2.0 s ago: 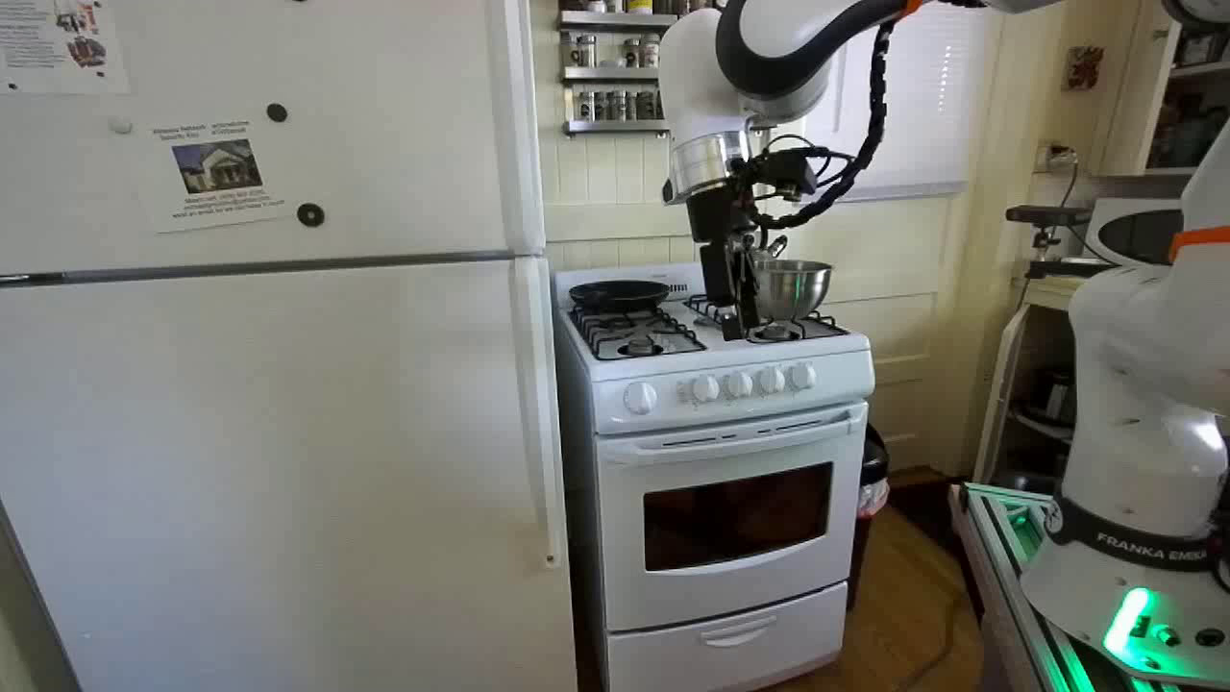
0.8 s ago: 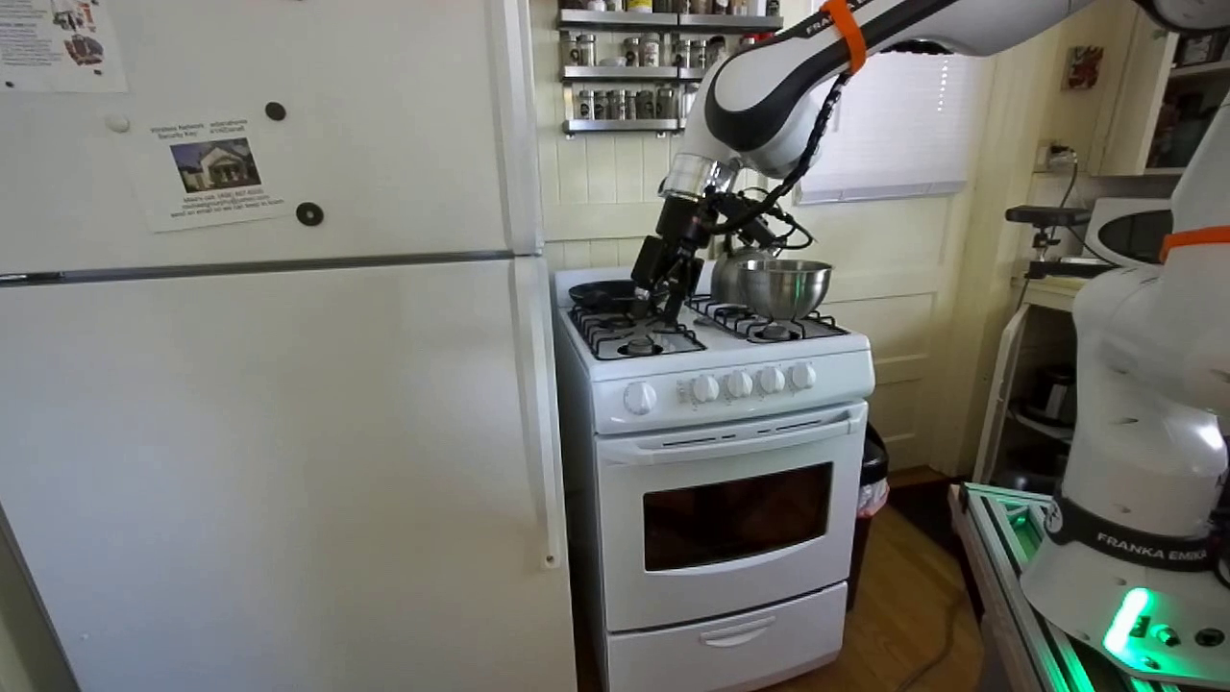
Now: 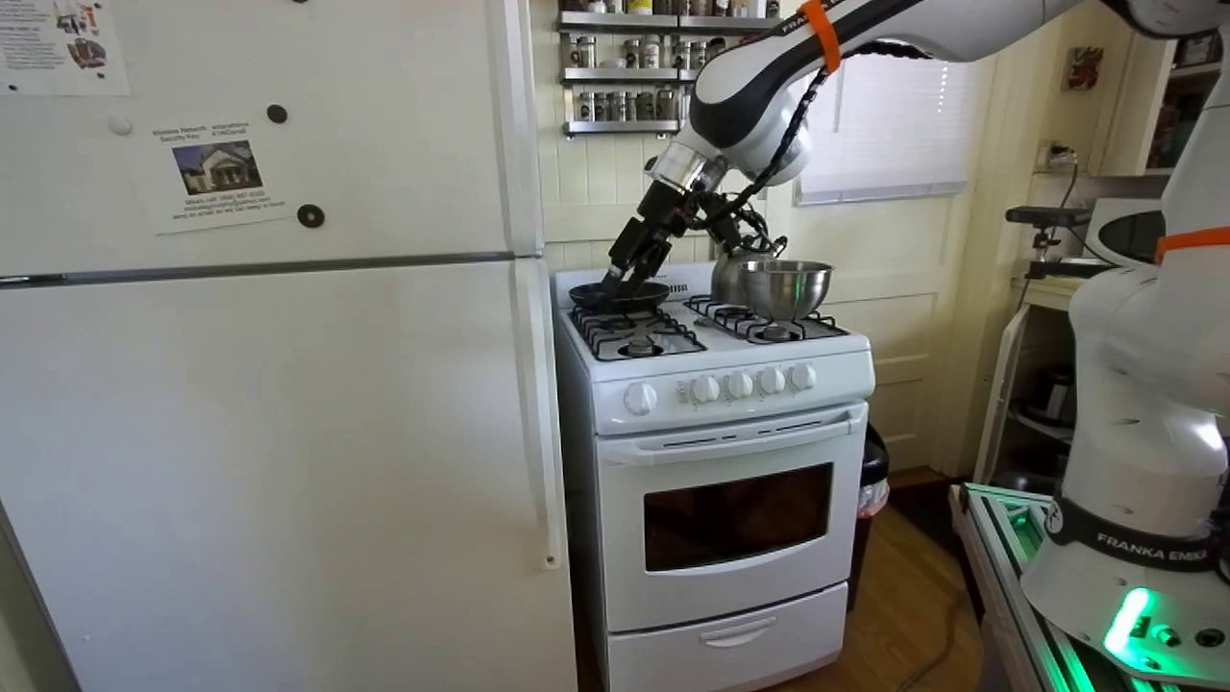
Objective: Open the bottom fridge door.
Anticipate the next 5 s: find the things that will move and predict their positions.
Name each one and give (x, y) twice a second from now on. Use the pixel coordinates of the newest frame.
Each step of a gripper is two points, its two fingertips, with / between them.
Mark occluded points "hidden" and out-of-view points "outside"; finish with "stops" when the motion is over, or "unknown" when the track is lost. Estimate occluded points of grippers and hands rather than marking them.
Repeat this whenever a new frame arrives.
gripper: (626, 298)/(608, 294) (581, 264)/(574, 251) (587, 266)/(583, 253) (585, 270)/(583, 268) (580, 280)/(579, 278) (578, 280)/(577, 280) (568, 296)/(568, 296) (564, 307)/(564, 307) (559, 304)/(559, 304) (552, 312)/(552, 312) (554, 317)/(554, 317)

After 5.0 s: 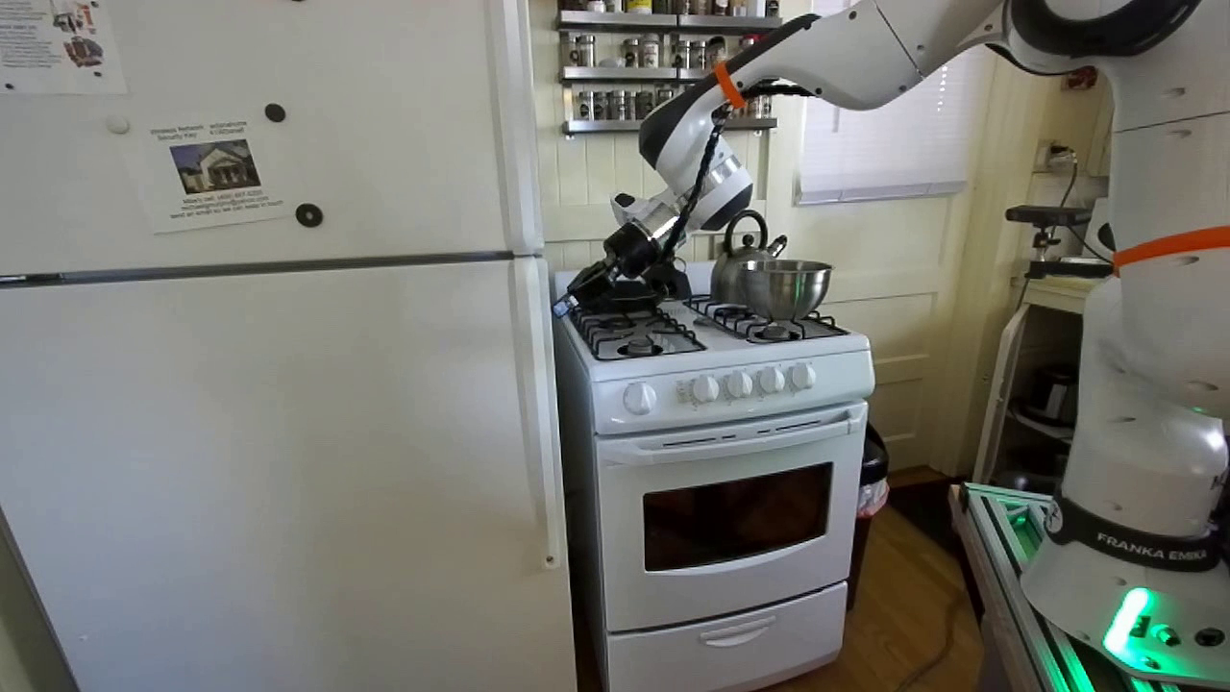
gripper: (554, 317)/(554, 317) (558, 325)/(559, 325) (552, 325)/(552, 326) (552, 327)/(552, 327) (551, 329)/(551, 329) (550, 331)/(550, 331) (552, 334)/(552, 334) (553, 339)/(553, 339) (558, 359)/(558, 359) (581, 349)/(581, 349) (558, 345)/(558, 345)

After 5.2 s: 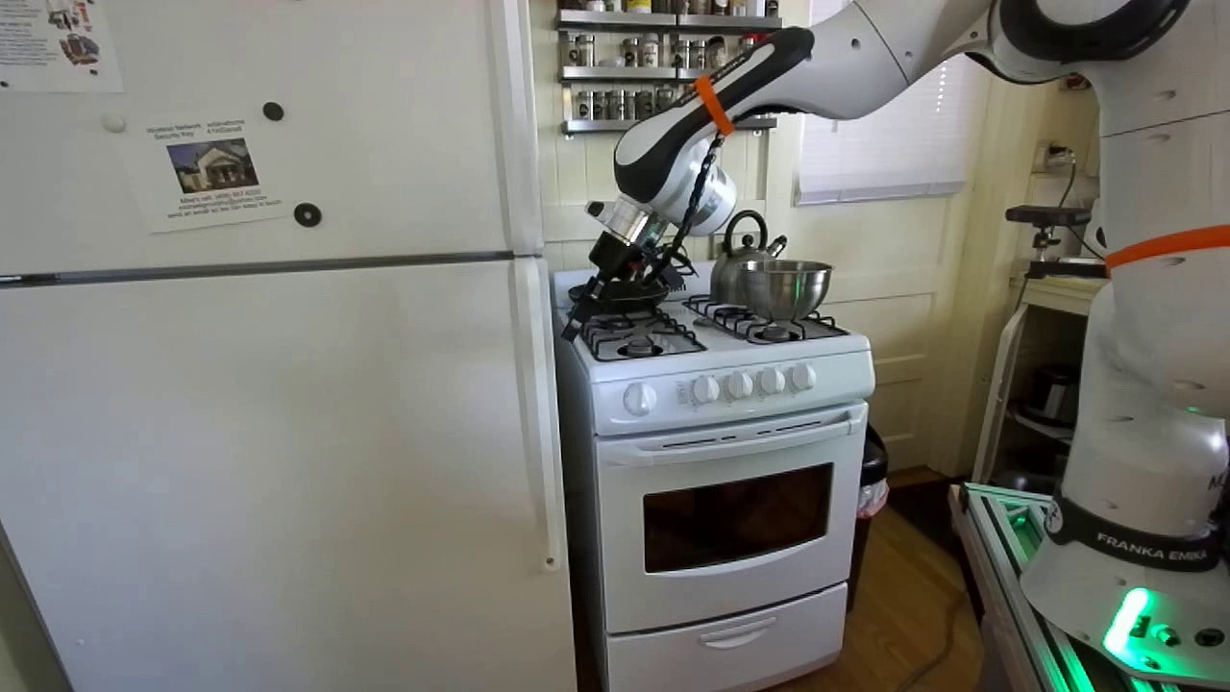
gripper: (566, 341)/(566, 341) (576, 331)/(576, 331) (566, 324)/(566, 324) (554, 320)/(554, 320) (549, 321)/(548, 322) (548, 323)/(547, 323) (546, 323)/(546, 323) (545, 333)/(545, 333) (542, 366)/(542, 366) (588, 346)/(588, 346) (551, 345)/(552, 345)

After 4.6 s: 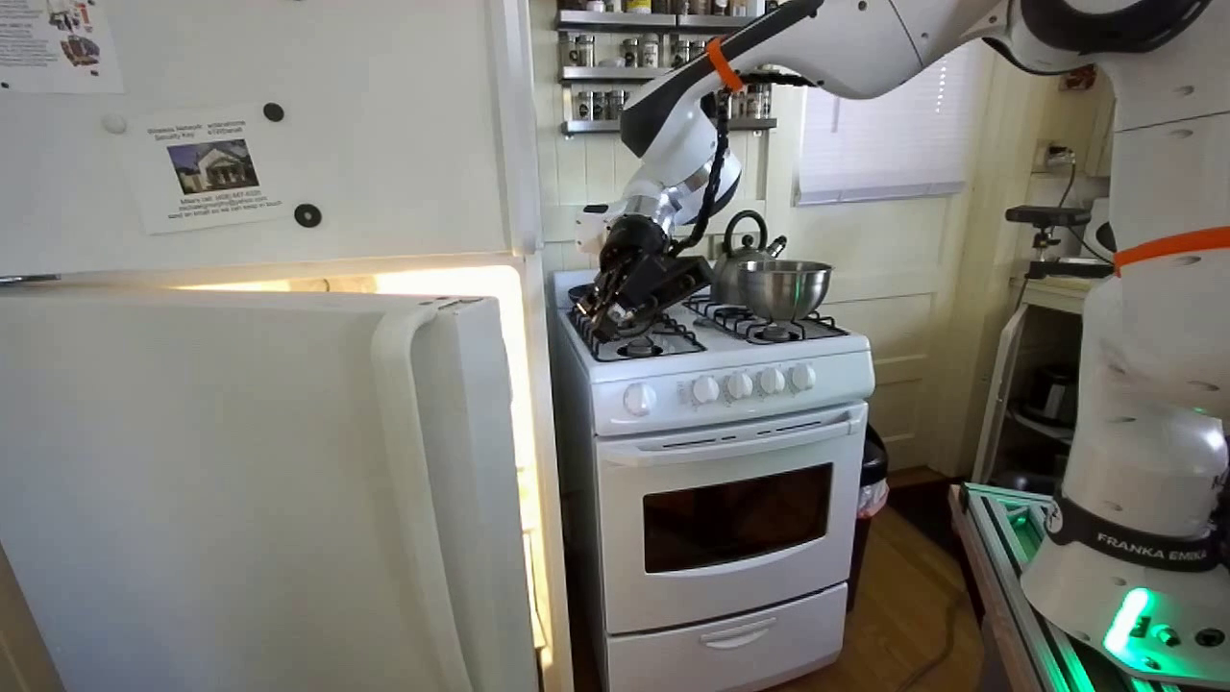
gripper: (603, 341)/(604, 340) (536, 346)/(537, 346) (522, 332)/(522, 332) (528, 343)/(528, 344) (526, 334)/(526, 334) (572, 323)/(572, 323) (545, 327)/(545, 327) (524, 332)/(524, 332) (524, 346)/(524, 346) (529, 293)/(529, 293) (562, 316)/(562, 316)

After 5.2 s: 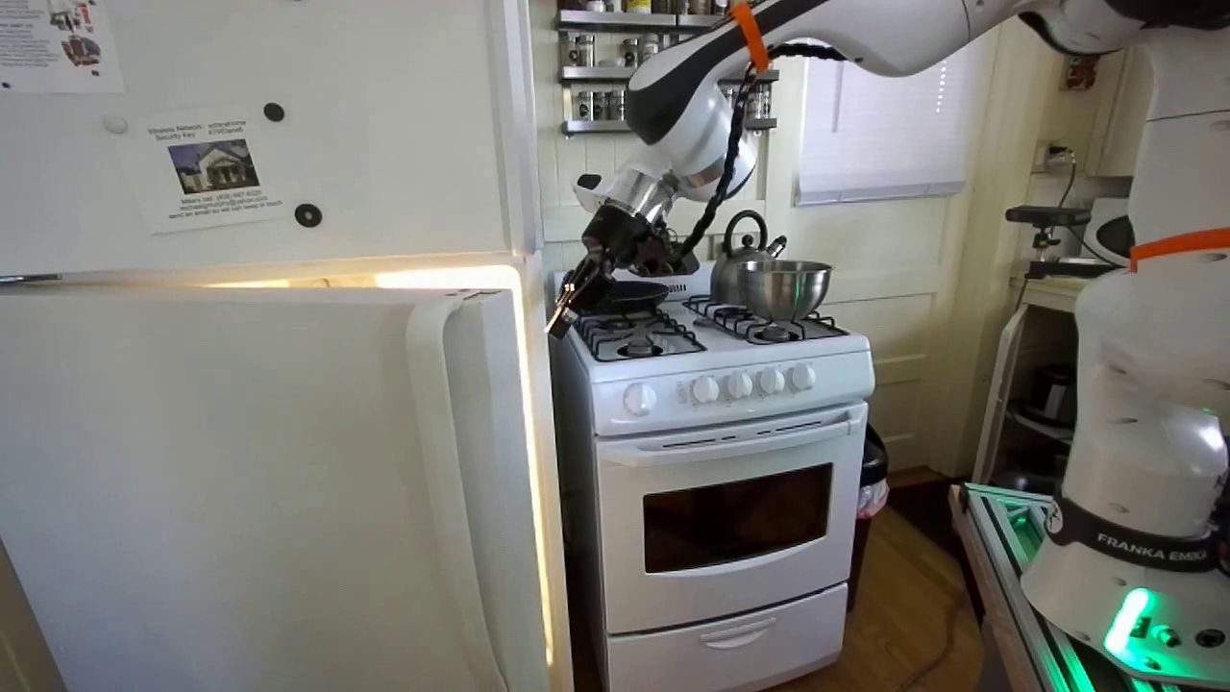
gripper: (554, 337)/(554, 337) (524, 390)/(524, 390) (520, 419)/(520, 419) (519, 406)/(519, 406) (572, 382)/(572, 382) (510, 368)/(510, 369) (492, 369)/(493, 369) (469, 334)/(469, 334) (529, 373)/(529, 373) (584, 400)/(584, 400) (571, 479)/(571, 479)

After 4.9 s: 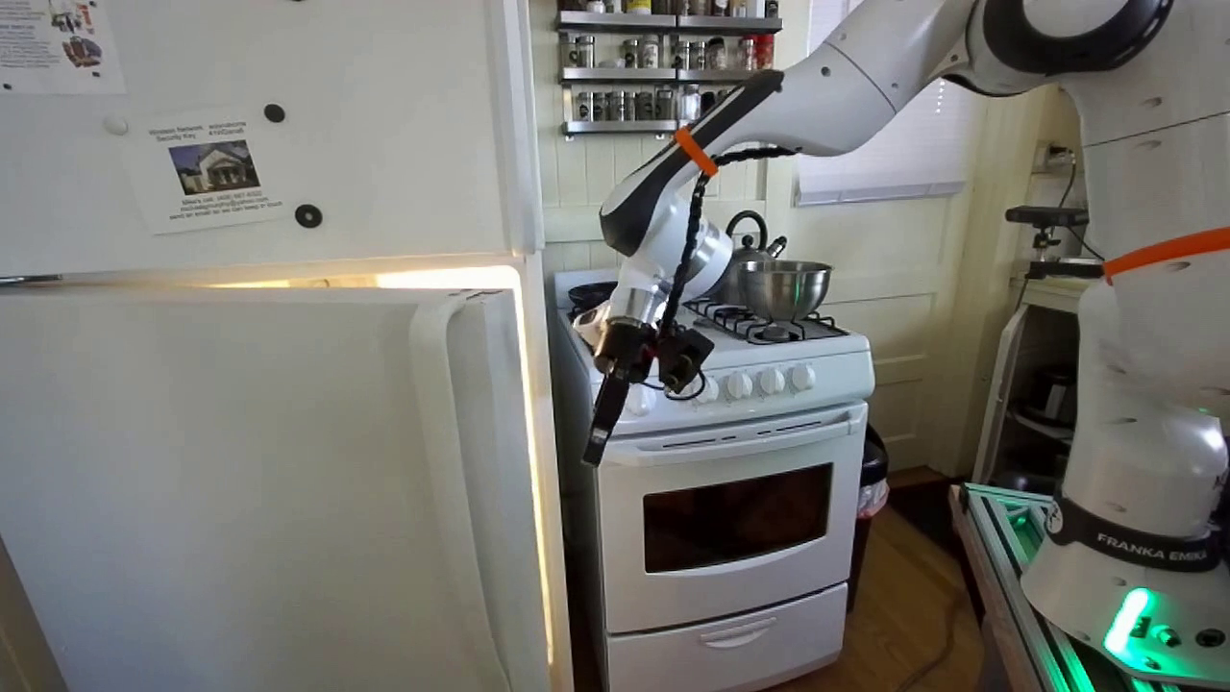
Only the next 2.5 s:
gripper: (593, 465)/(593, 464) (528, 479)/(528, 479) (550, 413)/(550, 413) (633, 340)/(633, 340) (718, 279)/(720, 278) unknown

